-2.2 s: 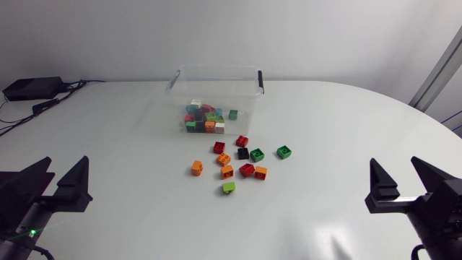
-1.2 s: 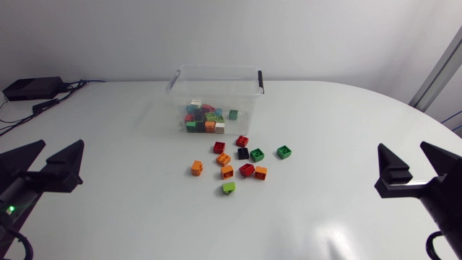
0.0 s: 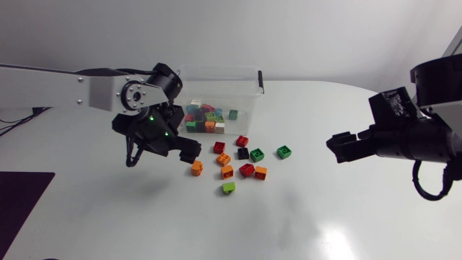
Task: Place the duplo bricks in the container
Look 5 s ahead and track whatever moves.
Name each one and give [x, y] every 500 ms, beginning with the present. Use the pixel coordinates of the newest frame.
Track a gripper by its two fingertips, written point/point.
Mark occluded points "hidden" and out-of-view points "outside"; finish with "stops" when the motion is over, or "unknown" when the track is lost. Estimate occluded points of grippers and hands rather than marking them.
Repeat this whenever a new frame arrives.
orange duplo brick: [196, 168] [196, 168] [196, 168] [192, 159] [187, 135] [187, 103] [191, 75] [193, 70] [193, 88] [192, 106] [192, 116]
green duplo brick: [284, 152] [284, 152] [284, 152] [284, 152] [284, 152] [286, 150] [281, 135] [269, 115] [259, 115] [250, 114] [244, 114]
robot's left gripper: [166, 158]/[194, 167] [185, 167]/[208, 174] [193, 167]/[204, 171] [192, 171]/[198, 173] [184, 137]/[190, 139] [186, 108]/[193, 110] [189, 67]/[196, 68] [184, 59]/[200, 60] [159, 52]/[186, 53] [161, 88]/[188, 97] [182, 128]/[204, 139]
robot's right gripper: [322, 149]/[355, 141] [308, 156]/[337, 147] [299, 158]/[326, 149] [285, 162]/[307, 153] [277, 158]/[294, 150] [280, 156]/[289, 151] [281, 136]/[288, 132] [258, 104]/[266, 100] [245, 87]/[253, 84] [235, 78]/[243, 74] [238, 75]/[262, 65]

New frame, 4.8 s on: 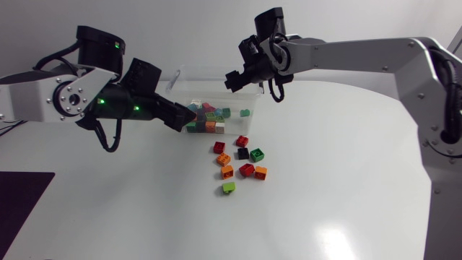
red duplo brick: [219, 147] [218, 148] [218, 148] [218, 148] hidden hidden hidden hidden [196, 105] [206, 106] [210, 107]
orange duplo brick: [261, 173] [261, 173] [261, 173] [261, 173] [261, 173] [261, 173] [260, 173] [261, 164] [260, 130] [249, 90] [236, 74]
robot's left gripper: [174, 108]/[198, 121] [198, 134]/[221, 145] [206, 142]/[227, 149] [212, 149]/[228, 154] [218, 149]/[226, 151] [204, 129]/[212, 132] [190, 98]/[199, 100] [188, 72]/[198, 73] [192, 72]/[204, 73] [175, 71]/[199, 75] [174, 95]/[195, 108]
robot's right gripper: [229, 86]/[248, 77] [257, 78]/[286, 68] [268, 119]/[296, 106] [269, 137]/[296, 123] [259, 173]/[276, 152] [257, 183]/[269, 162] [260, 181]/[265, 173] [262, 173]/[265, 168] [263, 152]/[266, 146] [248, 100]/[253, 96] [236, 78]/[241, 75]

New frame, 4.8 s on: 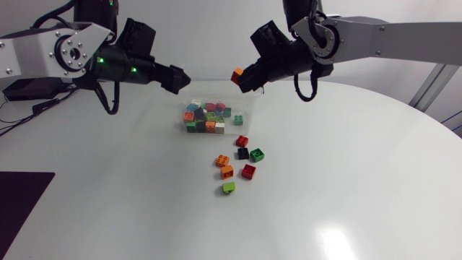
orange duplo brick: [238, 76] [233, 72] [225, 116] stops
orange duplo brick: [222, 160] [222, 160] [222, 160] [222, 160] [222, 160] [223, 161] [220, 164] [208, 146] [203, 113] [205, 80] [210, 64]
robot's left gripper: [167, 75]/[192, 85] [177, 112]/[194, 130] [198, 137]/[204, 163] [216, 149]/[212, 175] [221, 152]/[215, 173] [223, 159]/[219, 172] [222, 166]/[219, 174] [205, 143]/[203, 152] [193, 107]/[194, 117] [202, 68]/[207, 76] [200, 57]/[211, 68]
robot's right gripper: [238, 86]/[243, 82] [233, 81]/[238, 78] [234, 83]/[255, 73] [258, 123]/[280, 108] [261, 146]/[282, 131] [255, 165]/[276, 150] [252, 161]/[272, 150] [251, 160]/[267, 151] [256, 160]/[263, 156] [263, 135]/[271, 131] [259, 114]/[268, 110]

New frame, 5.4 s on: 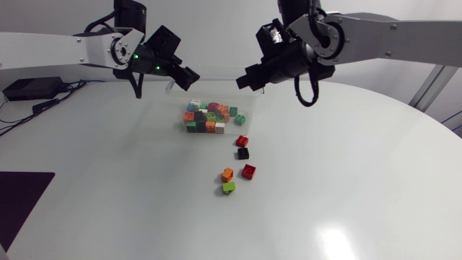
lime green duplo brick: [229, 188] [229, 188] [229, 188] [230, 190] [231, 192] [232, 194] [232, 190] [227, 191] [219, 148] [211, 105] [208, 75]
red duplo brick: [248, 172] [248, 172] [248, 172] [248, 172] [248, 172] [248, 172] [248, 172] [248, 172] [248, 172] [248, 171] [253, 160]
robot's left gripper: [183, 65]/[201, 81] [175, 87]/[191, 109] [199, 136]/[205, 166] [212, 167]/[213, 199] [226, 179]/[225, 210] [231, 186]/[231, 206] [231, 186]/[232, 198] [229, 191]/[229, 203] [218, 180]/[218, 194] [210, 106]/[214, 118] [205, 75]/[212, 83]
robot's right gripper: [246, 87]/[255, 83] [224, 77]/[233, 74] [225, 80]/[248, 71] [270, 101]/[298, 89] [282, 119]/[310, 107] [283, 124]/[310, 111] [276, 138]/[302, 124] [268, 155]/[292, 139] [251, 183]/[267, 164] [244, 186]/[256, 167] [249, 178]/[253, 170]

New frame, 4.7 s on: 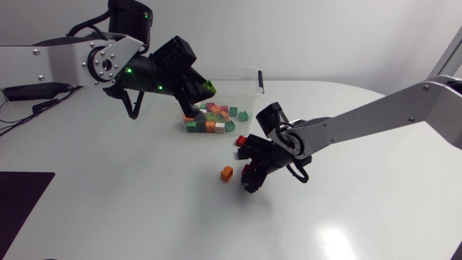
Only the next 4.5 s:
lime green duplo brick: [208, 88] [208, 66] [201, 95] [197, 106] hidden hidden hidden hidden [196, 106] hidden
red duplo brick: [248, 171] [257, 153] [252, 109] [241, 79] [237, 89] [240, 119] [241, 125] stops
orange duplo brick: [227, 173] [227, 173] [227, 173] [227, 173] [227, 173] [227, 173] hidden hidden hidden [212, 165]
robot's left gripper: [208, 88]/[214, 98] [205, 67]/[213, 73] [191, 64]/[210, 78] [177, 76]/[195, 97] [192, 117]/[204, 143] [211, 146]/[221, 173] [216, 154]/[229, 174] [218, 162]/[233, 178] [218, 172]/[230, 184] [215, 174]/[219, 178]
robot's right gripper: [243, 185]/[251, 171] [254, 164]/[259, 157] [251, 125]/[258, 119] [237, 83]/[244, 78] [220, 76]/[230, 71] [242, 75]/[265, 64] [268, 105]/[294, 92] [273, 123]/[299, 109] [267, 135]/[292, 120] [245, 160]/[268, 147]

